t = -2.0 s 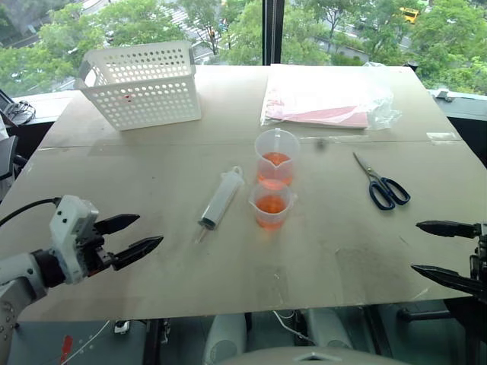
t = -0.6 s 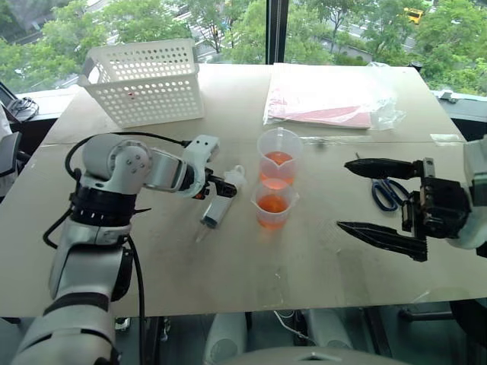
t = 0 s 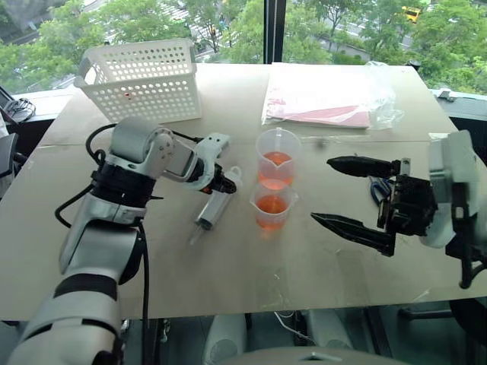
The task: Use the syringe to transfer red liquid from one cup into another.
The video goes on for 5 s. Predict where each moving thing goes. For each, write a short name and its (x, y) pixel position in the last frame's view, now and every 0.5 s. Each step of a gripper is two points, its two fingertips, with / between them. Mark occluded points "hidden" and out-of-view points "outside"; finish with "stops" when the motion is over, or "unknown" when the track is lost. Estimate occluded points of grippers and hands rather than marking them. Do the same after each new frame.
clear plastic syringe: (217, 202) (205, 158) (221, 122) (262, 61) (291, 80) (291, 115) (287, 129) (288, 131) (288, 130) (284, 127) (284, 125)
left gripper: (231, 182)/(236, 189) (215, 135)/(221, 139) (225, 98)/(233, 101) (259, 32)/(276, 37) (288, 52)/(307, 63) (288, 93)/(305, 105) (284, 108)/(301, 120) (285, 111)/(302, 124) (284, 110)/(301, 123) (280, 107)/(298, 119) (279, 108)/(298, 120)
right gripper: (326, 161)/(310, 214) (385, 180)/(369, 216) (416, 191)/(403, 231) (397, 164)/(382, 205) (381, 144)/(365, 184) (373, 141)/(356, 177) (353, 105)/(329, 134) (312, 81)/(296, 96) (300, 85)/(294, 92) (295, 80)/(289, 86) (294, 76)/(288, 83)

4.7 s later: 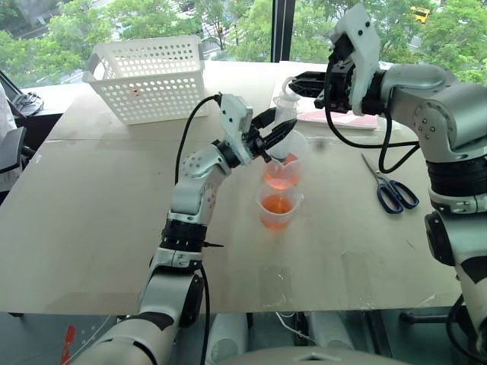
clear plastic syringe: (284, 125) (284, 124) (286, 124) (287, 110) (282, 96) (278, 118) (281, 145) (286, 166) (286, 165) (287, 167) (290, 170)
left gripper: (279, 107)/(298, 119) (279, 108)/(298, 120) (281, 109)/(300, 121) (282, 93)/(300, 104) (275, 77)/(295, 87) (272, 99)/(291, 114) (275, 128)/(295, 144) (280, 151)/(299, 167) (280, 150)/(299, 167) (281, 152)/(300, 168) (283, 155)/(302, 171)
right gripper: (294, 78)/(288, 84) (294, 74)/(288, 82) (298, 68)/(290, 79) (318, 60)/(308, 77) (350, 98)/(341, 118) (369, 175)/(364, 201) (362, 148)/(350, 193) (313, 100)/(294, 138) (300, 114)/(295, 126) (296, 120)/(294, 129) (295, 129)/(294, 138)

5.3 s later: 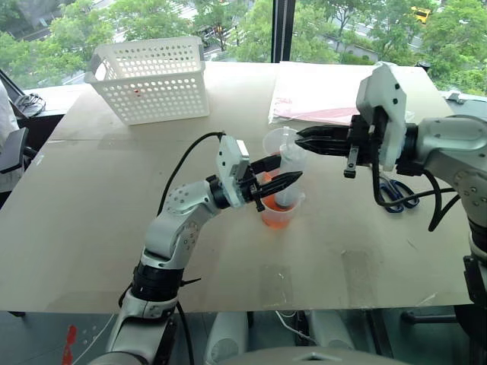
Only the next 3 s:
clear plastic syringe: (291, 172) (289, 165) (229, 82) (202, 146) (188, 189) stops
left gripper: (284, 156)/(303, 172) (281, 145)/(300, 162) (213, 55)/(232, 54) (203, 125)/(214, 129) (198, 166)/(209, 175) (175, 160)/(199, 175) (151, 217)/(178, 236)
right gripper: (296, 133)/(294, 141) (303, 130)/(295, 163) (340, 150)/(332, 191) (351, 177)/(343, 222) (361, 193)/(352, 240) (382, 195)/(373, 236) (409, 210)/(403, 246)

